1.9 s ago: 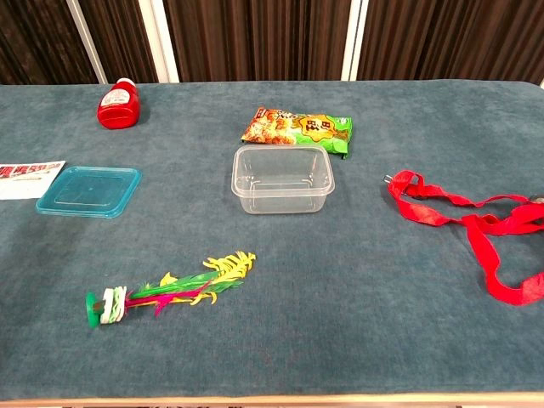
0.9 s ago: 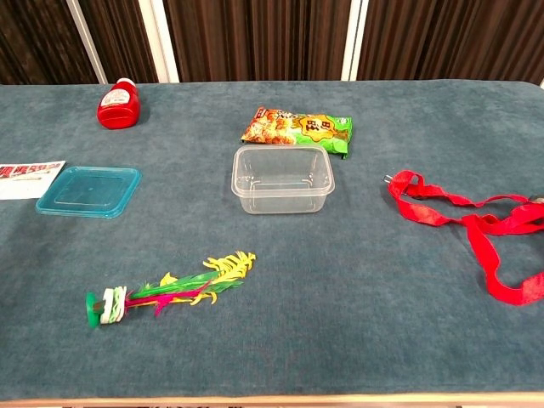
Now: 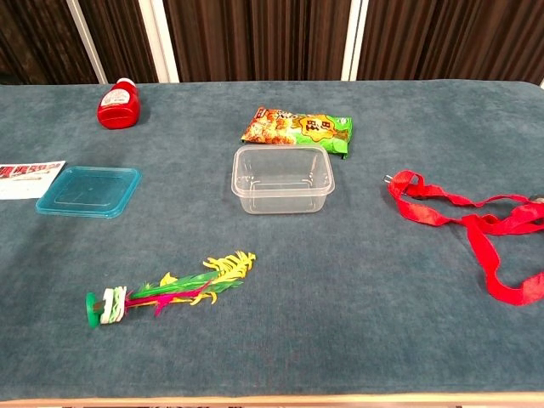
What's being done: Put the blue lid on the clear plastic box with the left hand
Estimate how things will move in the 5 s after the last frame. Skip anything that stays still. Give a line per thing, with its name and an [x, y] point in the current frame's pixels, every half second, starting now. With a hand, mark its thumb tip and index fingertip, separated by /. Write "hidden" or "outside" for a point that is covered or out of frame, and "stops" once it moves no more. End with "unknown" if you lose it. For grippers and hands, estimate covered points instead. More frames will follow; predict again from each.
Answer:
blue plastic lid: [89, 191] [89, 191] [89, 191] [89, 191] [89, 191] [89, 191] [89, 191] [88, 189] [85, 183] [102, 162] [151, 124]
five-fingered robot hand: outside [29, 201]/[74, 127] [45, 212]/[94, 143] [61, 219]/[102, 152] [66, 221]/[105, 163] [67, 222]/[105, 166] [68, 222]/[107, 166] [67, 220]/[105, 164] [66, 213]/[103, 157] [81, 193]/[118, 136] [132, 155]/[165, 98]

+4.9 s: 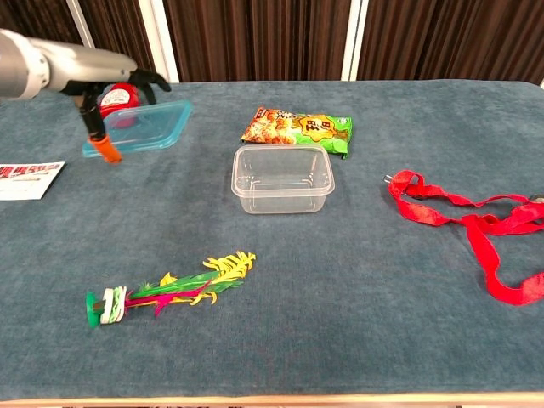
blue plastic lid: [138, 129] [205, 102] [247, 125] [266, 146] [270, 150] [274, 157] [276, 161] [277, 163] stops
five-fingered robot hand: [117, 161]/[153, 103] [190, 133]/[212, 78] [235, 156]/[252, 101] [255, 177]/[269, 122] [260, 183]/[273, 126] [263, 189]/[275, 132] [265, 192]/[276, 135] [267, 194]/[278, 137] [269, 196]/[280, 139] stops

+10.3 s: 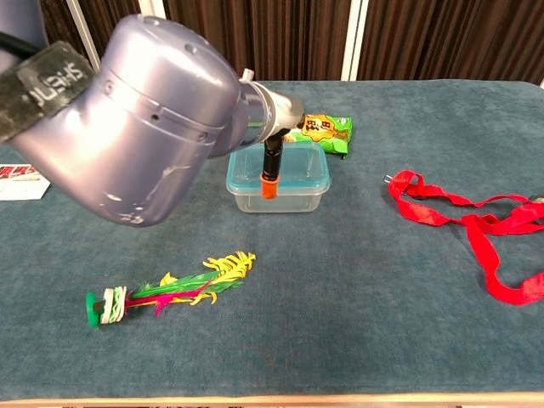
five-fingered robot hand: [269, 198]/[280, 140] [269, 189]/[287, 130] [268, 170]/[291, 121] [261, 162]/[267, 143] [247, 176]/[242, 168] [248, 182]/[244, 175] [249, 191]/[244, 183] [251, 192]/[244, 186] [259, 174]/[252, 167] [281, 152]/[272, 144] [306, 159]/[297, 153]

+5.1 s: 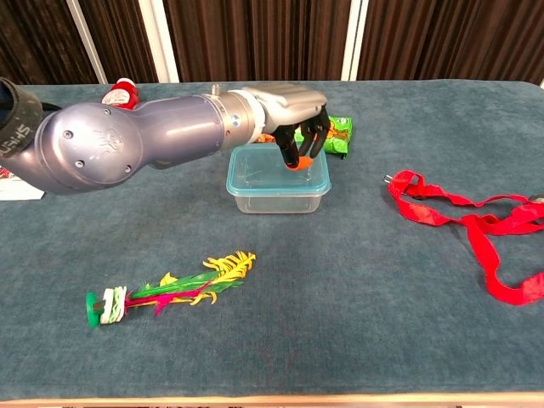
five-fingered robot hand: [311, 161]/[302, 155] [312, 161]/[302, 154] [311, 162]/[300, 155] [312, 164]/[299, 157] [313, 164]/[300, 158] [318, 158]/[310, 152] [322, 154]/[318, 148] [317, 161]/[313, 155] [317, 165]/[313, 158] stops

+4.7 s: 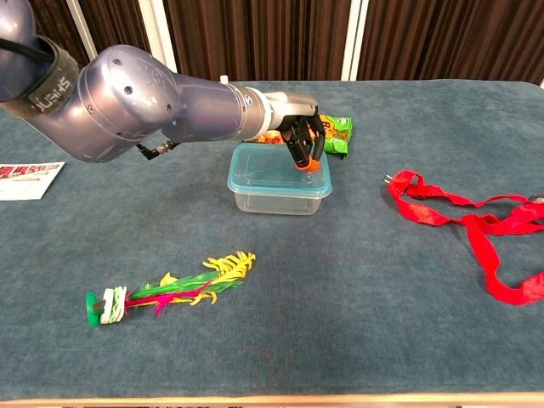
five-fingered robot hand: [319, 166]/[315, 159] [318, 167]/[314, 160] [314, 152]/[311, 145] [304, 162]/[301, 155] [303, 173]/[300, 166] [334, 180]/[331, 174] [329, 190]/[327, 184] [323, 199]/[321, 193] [320, 200]/[317, 193] [316, 198]/[313, 191] [312, 198]/[309, 192]

